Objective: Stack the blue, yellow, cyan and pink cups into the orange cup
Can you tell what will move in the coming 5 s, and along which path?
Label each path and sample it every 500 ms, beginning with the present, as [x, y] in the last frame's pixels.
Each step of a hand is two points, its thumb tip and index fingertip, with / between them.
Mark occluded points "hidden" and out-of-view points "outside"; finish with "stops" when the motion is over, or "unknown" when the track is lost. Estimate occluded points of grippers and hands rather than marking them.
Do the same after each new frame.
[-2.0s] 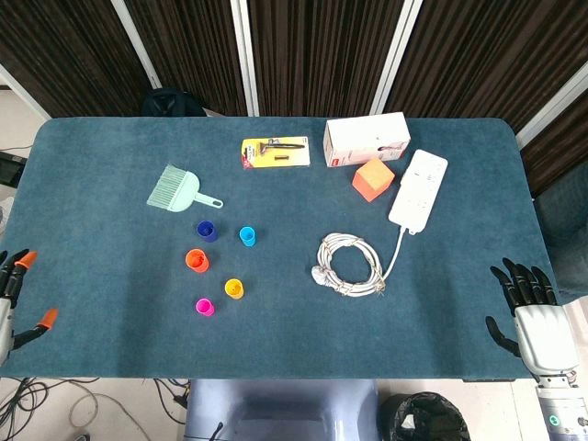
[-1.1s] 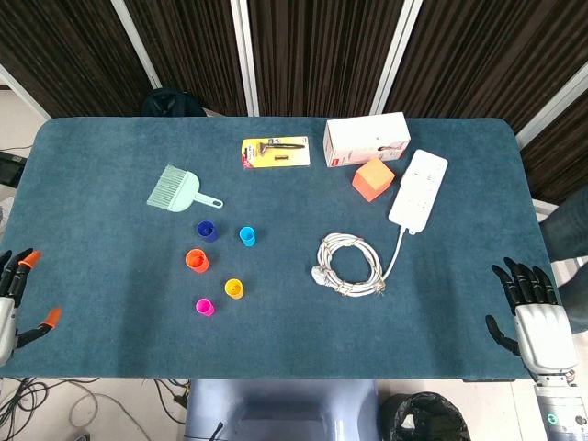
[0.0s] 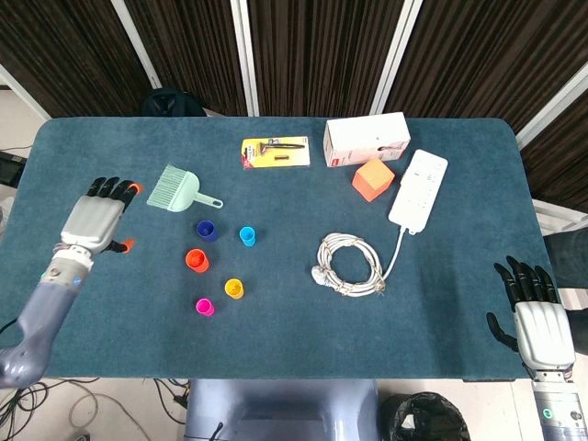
dark blue cup: [207, 231] [207, 231] [207, 231] [207, 231] [207, 231] [207, 231] [210, 222] [199, 232] [174, 246] [192, 253] [191, 256]
left hand: [132, 242]/[140, 187] [168, 234]/[177, 185] [187, 241]/[199, 197] [196, 243]/[208, 208] [202, 241]/[213, 212] [203, 241]/[213, 216] [205, 234]/[213, 209] [193, 243]/[204, 216] [166, 257]/[178, 230] [185, 264]/[197, 239] [184, 267]/[197, 241]
right hand: [490, 314]/[496, 265] [491, 312]/[497, 263] [493, 311]/[502, 262] [493, 311]/[503, 261] [493, 310]/[503, 260] [493, 309]/[504, 259] [492, 309]/[503, 259] [491, 309]/[503, 259] [494, 308]/[506, 258] [497, 307]/[510, 257] [498, 306]/[512, 256]

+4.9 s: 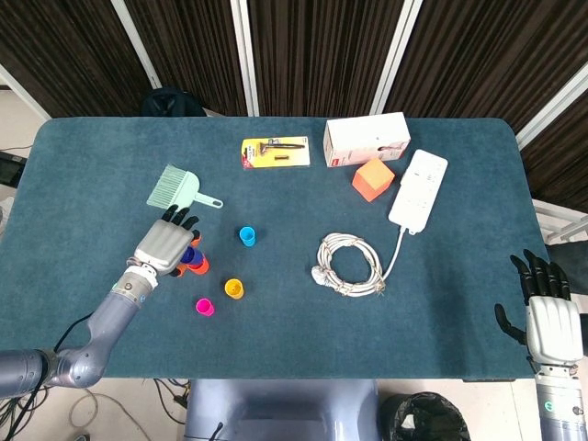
yellow cup: [234, 289] [234, 289] [234, 289] [234, 289] [234, 289] [234, 289] [233, 289] [232, 286] [218, 269] [196, 254] [193, 257]
left hand: [184, 266]/[197, 241] [185, 268]/[198, 242] [200, 275]/[219, 238] [215, 287]/[238, 247] [223, 300]/[245, 266] [225, 303]/[245, 273] [225, 300]/[242, 275] [225, 293]/[239, 273] [210, 277]/[224, 256] [187, 263]/[200, 240] [185, 266]/[197, 243]
right hand: [498, 306]/[512, 256] [499, 306]/[514, 256] [502, 305]/[518, 256] [505, 304]/[523, 255] [508, 304]/[526, 255] stops

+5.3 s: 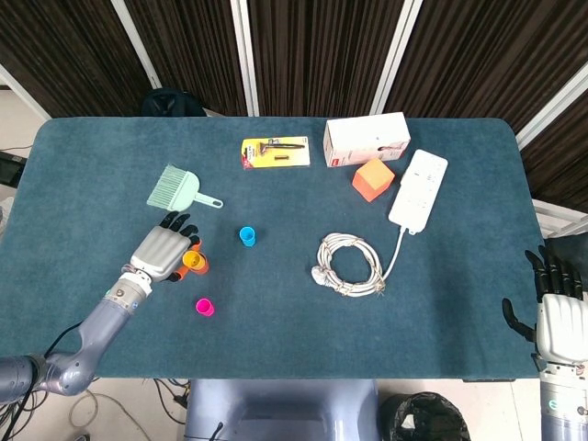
left hand: [186, 268]/[197, 246] [182, 269]/[194, 247] [186, 268]/[200, 235] [222, 255]/[239, 217] [233, 247]/[248, 209] [242, 252]/[257, 220] [244, 252]/[257, 226] [245, 251]/[256, 228] [244, 250]/[255, 228] [243, 248]/[255, 225] [236, 247]/[250, 223]

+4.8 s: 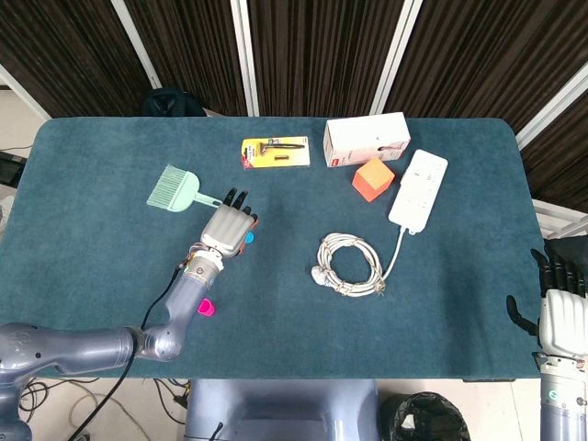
cyan cup: [245, 235] [228, 238] [197, 247] [189, 254] [196, 259] [195, 261] hidden hidden [195, 260] stops
left hand: [243, 245]/[256, 222] [226, 248]/[241, 223] [191, 258]/[209, 231] [184, 266]/[201, 240] [191, 270]/[209, 245] [190, 271]/[209, 245] [197, 272]/[217, 241] [205, 287]/[230, 256] [204, 310]/[235, 277] [200, 317]/[231, 288] [197, 315]/[223, 292]

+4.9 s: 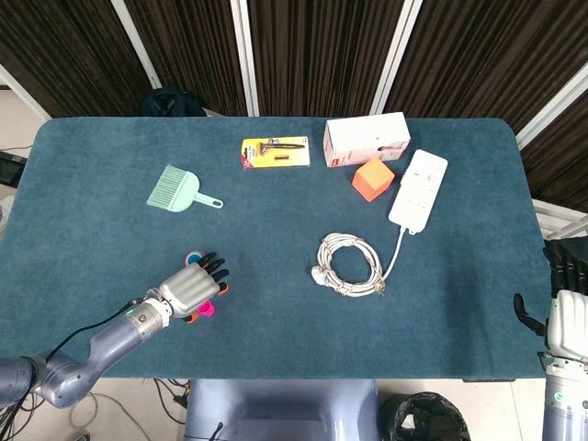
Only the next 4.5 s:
pink cup: [205, 307] [205, 307] [204, 304] [209, 282] [197, 259] stops
left hand: [197, 314]/[224, 290] [197, 317]/[220, 298] [199, 312]/[218, 296] [202, 290]/[220, 273] [190, 268]/[207, 248] [186, 266]/[201, 246] [183, 267]/[198, 247] [183, 266]/[203, 236] [166, 266]/[187, 223] [108, 281]/[115, 228]
right hand: [517, 295]/[544, 249] [517, 295]/[545, 249] [518, 294]/[547, 248] [518, 294]/[546, 248] [516, 294]/[545, 248] [516, 294]/[545, 248] [516, 294]/[544, 248] [517, 294]/[545, 248] [514, 295]/[541, 249] [503, 300]/[524, 251]

